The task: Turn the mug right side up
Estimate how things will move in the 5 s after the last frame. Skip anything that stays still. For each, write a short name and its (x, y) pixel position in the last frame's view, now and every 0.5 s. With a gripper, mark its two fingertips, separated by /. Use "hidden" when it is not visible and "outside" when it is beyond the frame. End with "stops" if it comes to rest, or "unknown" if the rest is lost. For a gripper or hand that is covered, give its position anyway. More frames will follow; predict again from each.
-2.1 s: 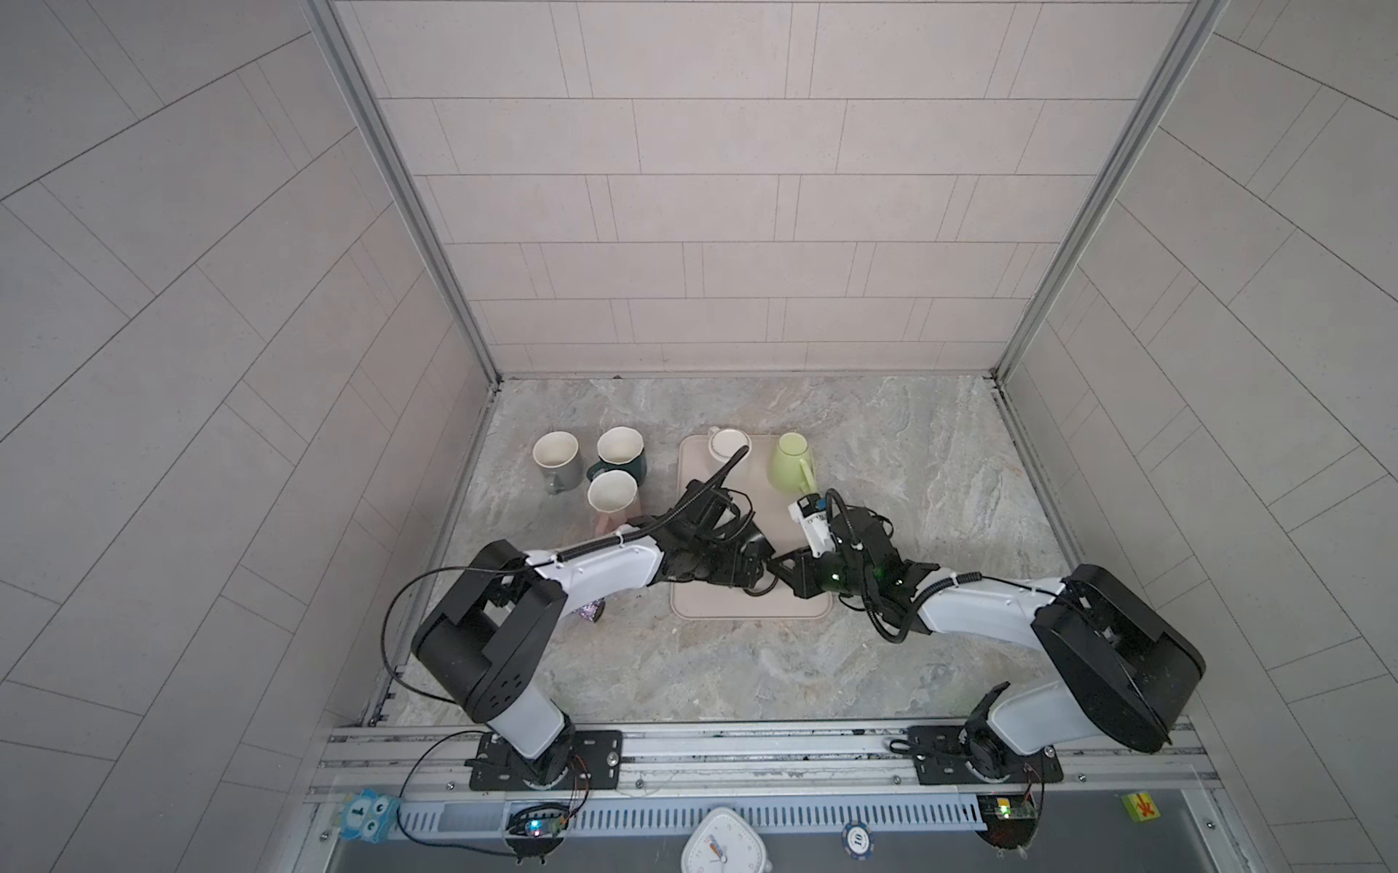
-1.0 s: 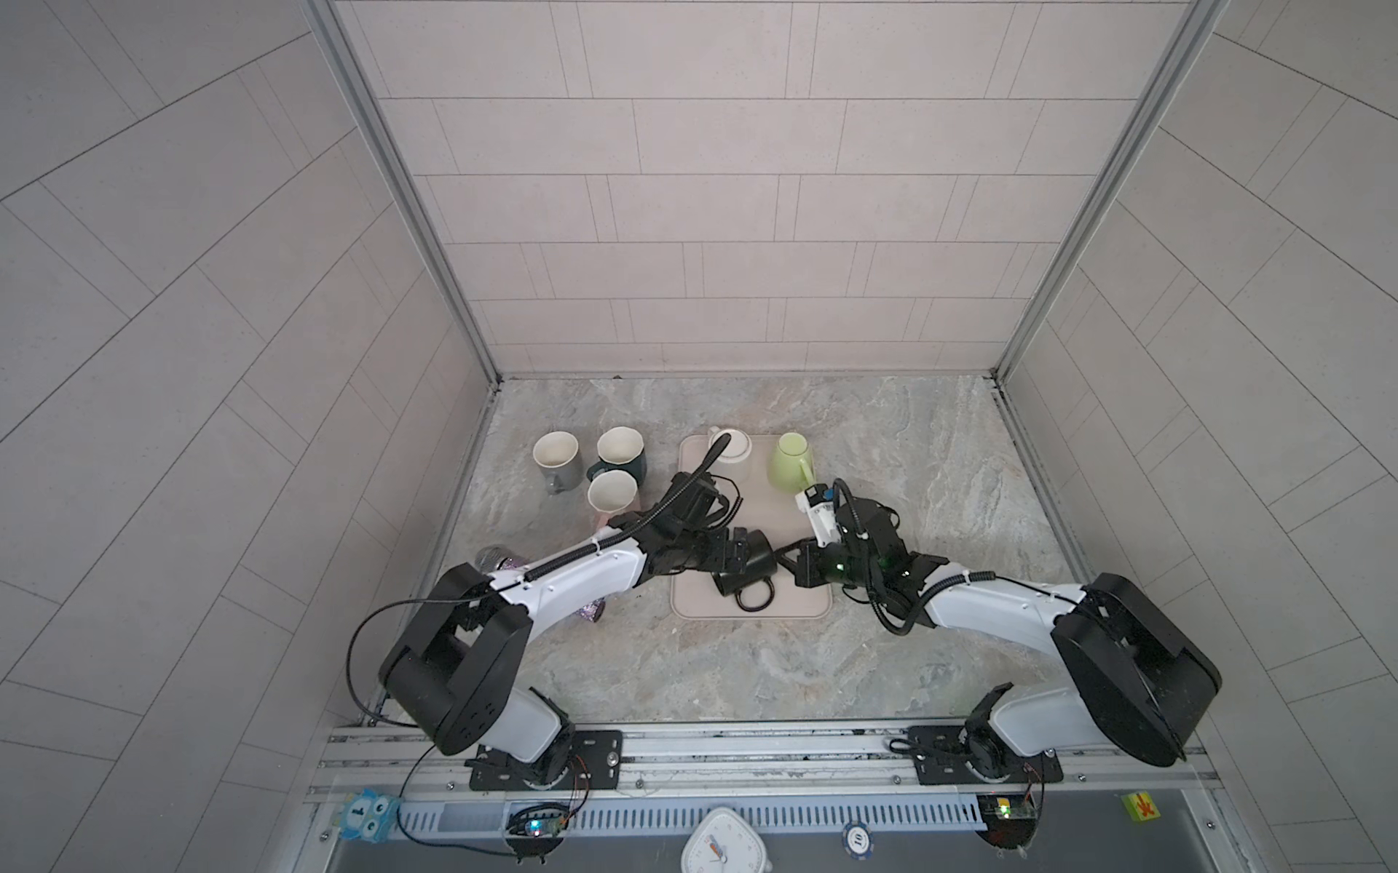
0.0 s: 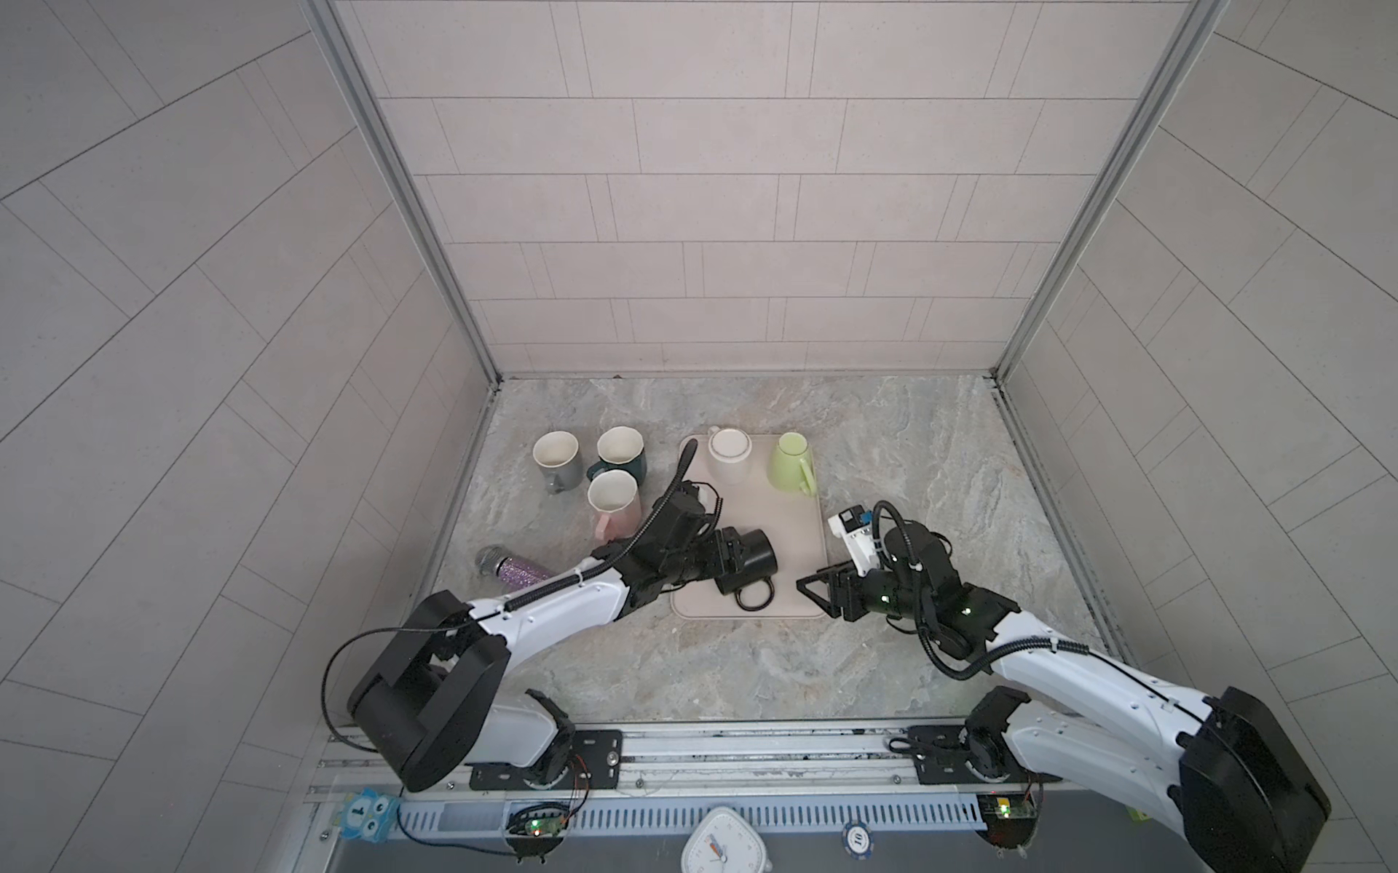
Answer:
black mug: (747, 559) (767, 554) (787, 539) (730, 546) (672, 552) (642, 559) (631, 564) stops
left gripper: (738, 552)/(741, 565) (756, 546)/(756, 559) (777, 535)/(776, 548) (728, 543)/(724, 555) (680, 552)/(671, 561) (656, 560)/(645, 568) (653, 565)/(642, 572) (661, 560)/(649, 570) (669, 546)/(655, 564) (672, 530)/(661, 558) (674, 522)/(665, 555)
right gripper: (795, 583)/(832, 615) (821, 589)/(856, 629) (835, 598)/(870, 639) (838, 595)/(874, 638) (842, 592)/(879, 636) (841, 589)/(877, 631) (835, 579)/(867, 616) (820, 551)/(846, 582) (801, 511)/(821, 538) (797, 480)/(811, 502) (794, 462)/(805, 482)

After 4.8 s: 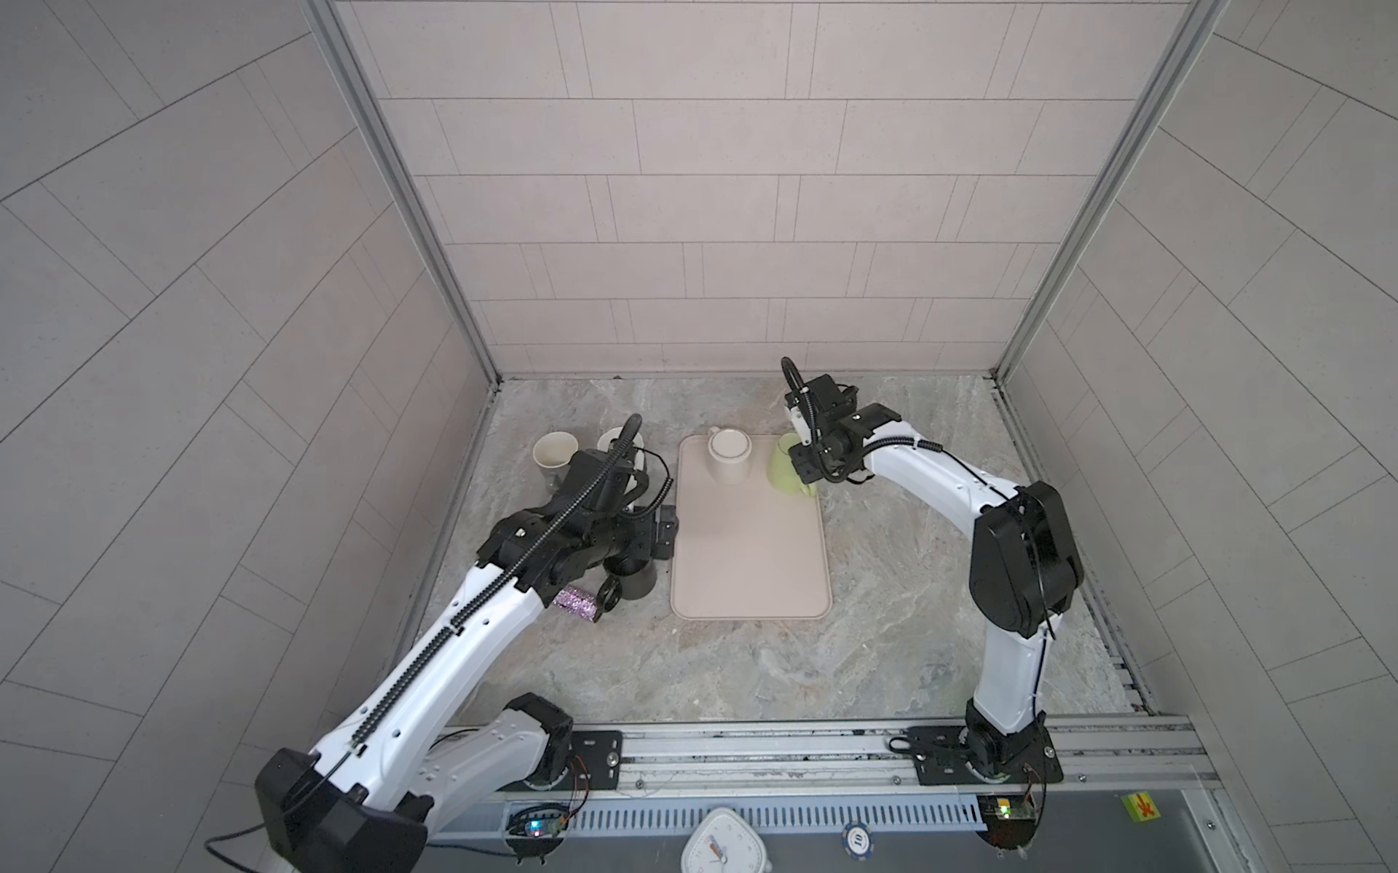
light green mug: (791, 463) (790, 462) (789, 461) (789, 461) (784, 466) (785, 448) (789, 425) (791, 423) (793, 420) stops
left gripper: (673, 522)/(664, 554) (676, 522)/(666, 555) (679, 523)/(668, 556) (682, 524)/(671, 557) (692, 519)/(682, 553) (715, 501)/(703, 533) (740, 467)/(723, 499) (766, 457)/(745, 484) (781, 451)/(766, 464) (785, 449)/(774, 459) (789, 447)/(782, 454)
right gripper: (795, 463)/(806, 482) (793, 462)/(804, 482) (791, 461)/(802, 482) (789, 461)/(800, 482) (794, 467)/(802, 486) (798, 461)/(804, 472) (800, 447)/(804, 456) stops

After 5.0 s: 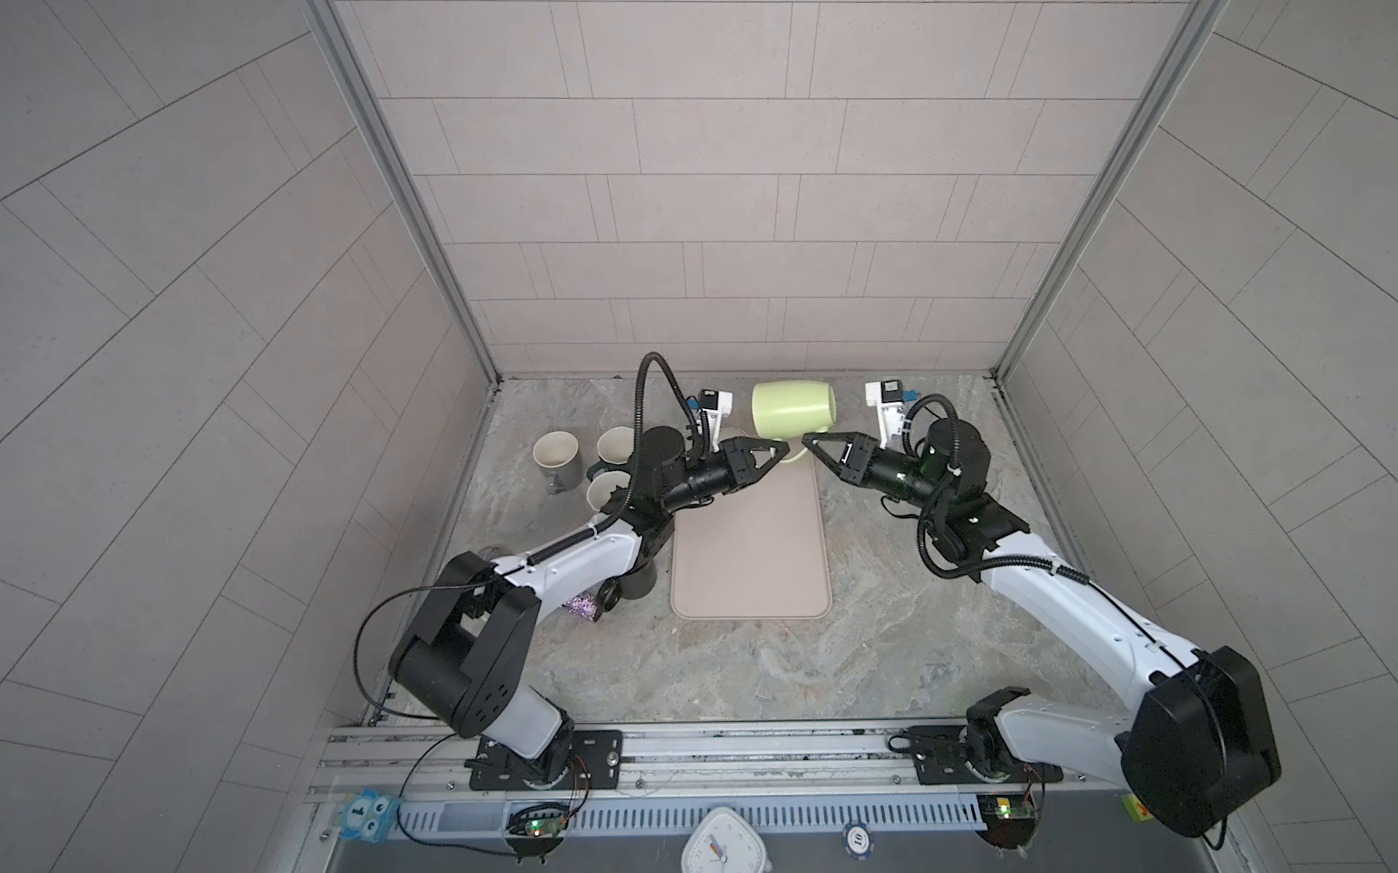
light green mug: (793, 410) (793, 411) (793, 412) (792, 422) (790, 434) (787, 456) (792, 475) (832, 488) (864, 509) stops
left gripper: (789, 447)/(782, 454) (789, 448)/(784, 455) (791, 450)/(784, 456) (786, 457)/(779, 463) (781, 466)/(775, 472) (778, 480)/(772, 486) (782, 492)/(776, 499) (820, 500)/(813, 509) (861, 518)/(853, 531) (872, 524)/(861, 545) (882, 529)/(868, 558)
right gripper: (802, 439)/(806, 445) (802, 440)/(807, 446) (804, 441)/(808, 447) (803, 449)/(807, 456) (804, 455)/(811, 466) (813, 452)/(834, 482) (837, 452)/(865, 499) (915, 468)/(926, 523) (967, 501)/(967, 558) (962, 510)/(962, 565) (958, 518)/(958, 573)

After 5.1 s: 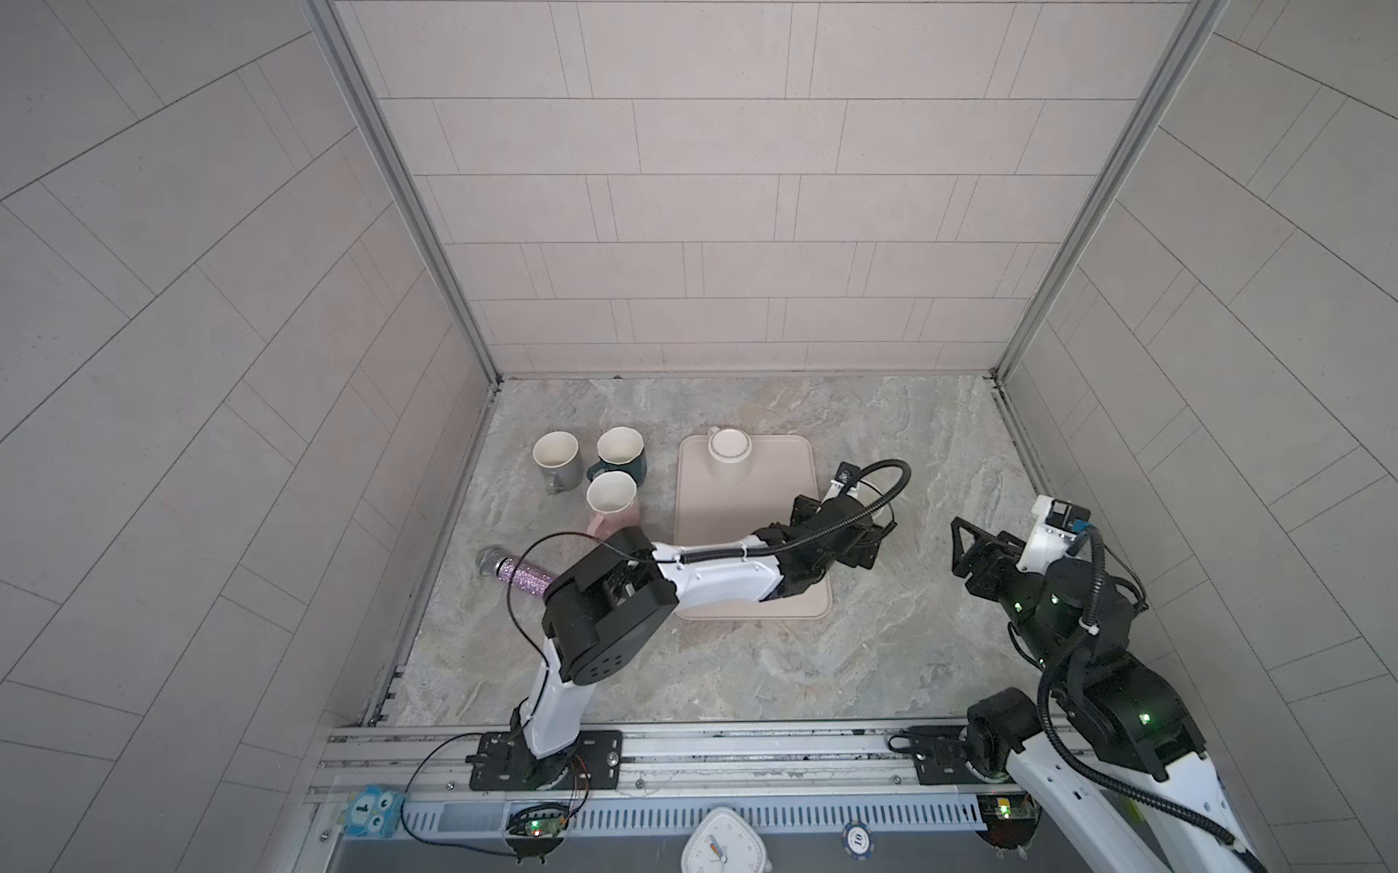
white mug with red interior: (730, 454) hidden hidden hidden hidden hidden hidden hidden (782, 561) stops
left gripper: (885, 530)/(869, 561) (791, 520)/(783, 559) (697, 509)/(696, 557) (651, 506)/(654, 560) (655, 504)/(657, 557) (659, 502)/(661, 555) (662, 505)/(663, 556) (664, 508)/(665, 559) (666, 511)/(666, 561) (653, 515)/(653, 567) (649, 522)/(651, 576)
right gripper: (957, 519)/(957, 574) (852, 494)/(858, 535) (748, 468)/(758, 496) (694, 446)/(709, 468) (698, 445)/(713, 467) (701, 447)/(716, 469) (718, 481)/(734, 501) (738, 519)/(755, 538) (756, 557)/(773, 576) (741, 543)/(760, 563) (743, 543)/(762, 561)

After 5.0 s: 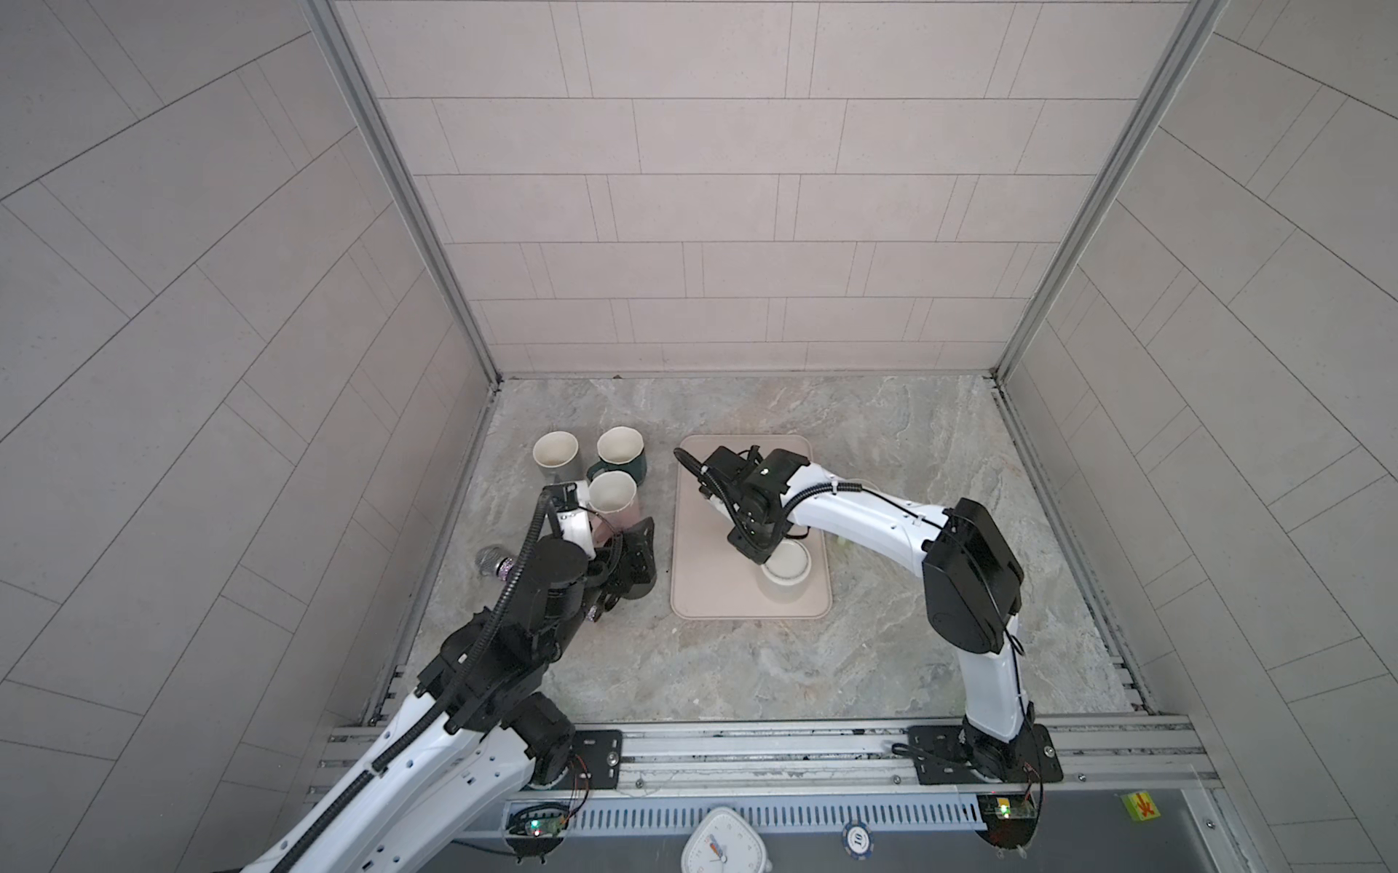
left gripper: (649, 522)/(651, 576) (647, 522)/(649, 578) (648, 523)/(650, 578) (652, 524)/(654, 578) (674, 523)/(671, 575) (715, 519)/(697, 568) (749, 522)/(714, 567) (768, 527)/(735, 547) (775, 521)/(760, 502) stops
right gripper: (743, 543)/(762, 561) (743, 551)/(760, 566) (744, 553)/(761, 567) (747, 550)/(764, 564) (758, 532)/(775, 547) (775, 517)/(787, 529) (778, 507)/(786, 515) (774, 510)/(781, 517) stops

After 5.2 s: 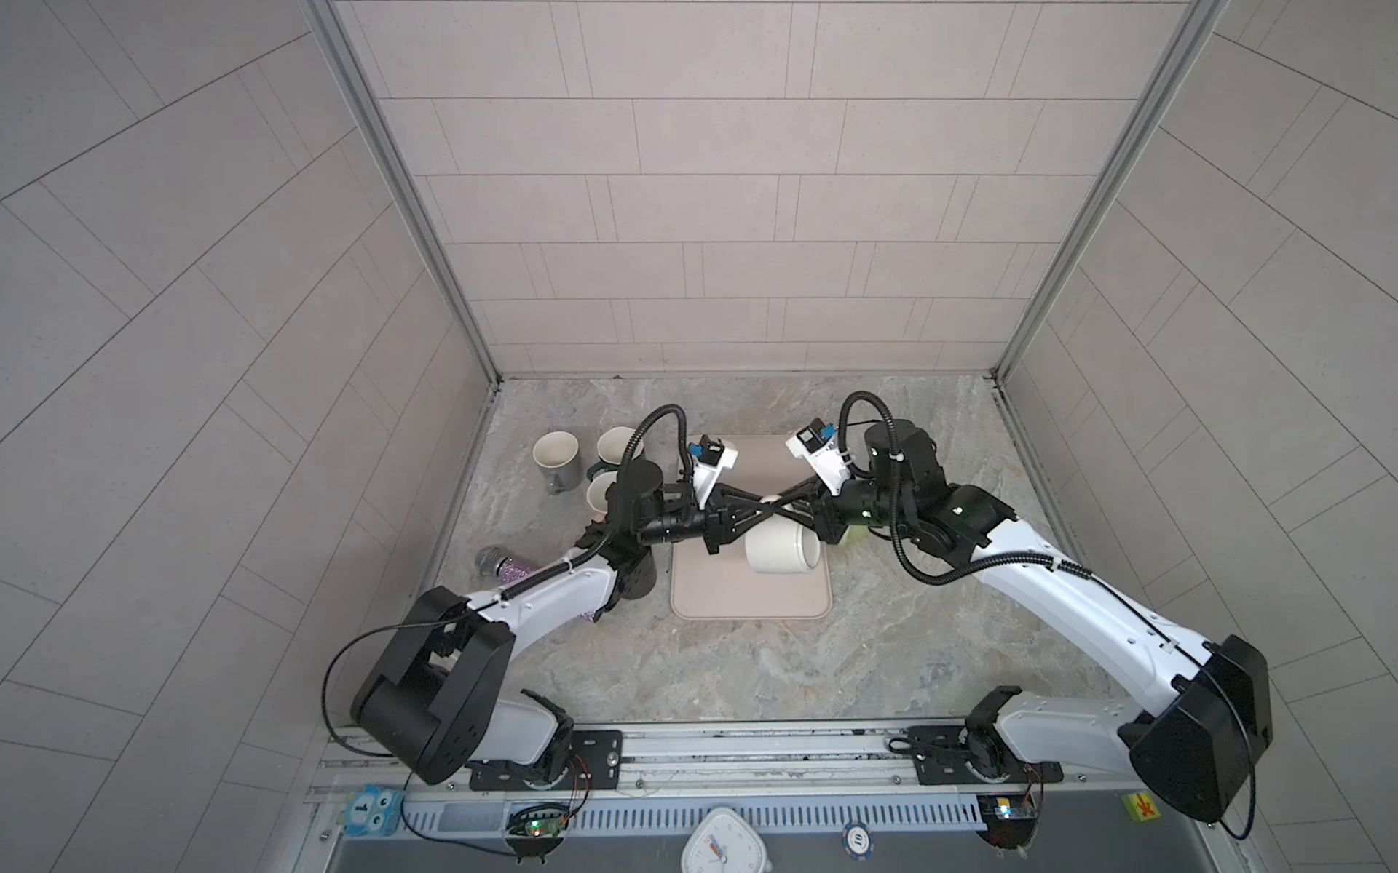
white mug with red interior: (780, 546) (780, 541) (778, 541) (769, 546) (756, 546) (716, 523) (652, 516) (573, 539) (548, 541) stops
left gripper: (775, 506)/(767, 500) (775, 504)/(767, 498) (769, 506)/(760, 498) (760, 511)/(751, 504) (749, 513)/(740, 507) (713, 494)/(703, 491) (656, 490)/(645, 487) (581, 515)/(570, 510) (559, 517)/(548, 513) stops
right gripper: (769, 504)/(775, 511) (769, 500)/(775, 506) (765, 500)/(771, 506) (758, 502)/(767, 511) (760, 503)/(799, 533) (785, 503)/(825, 541) (810, 508)/(850, 553) (819, 518)/(861, 565) stops

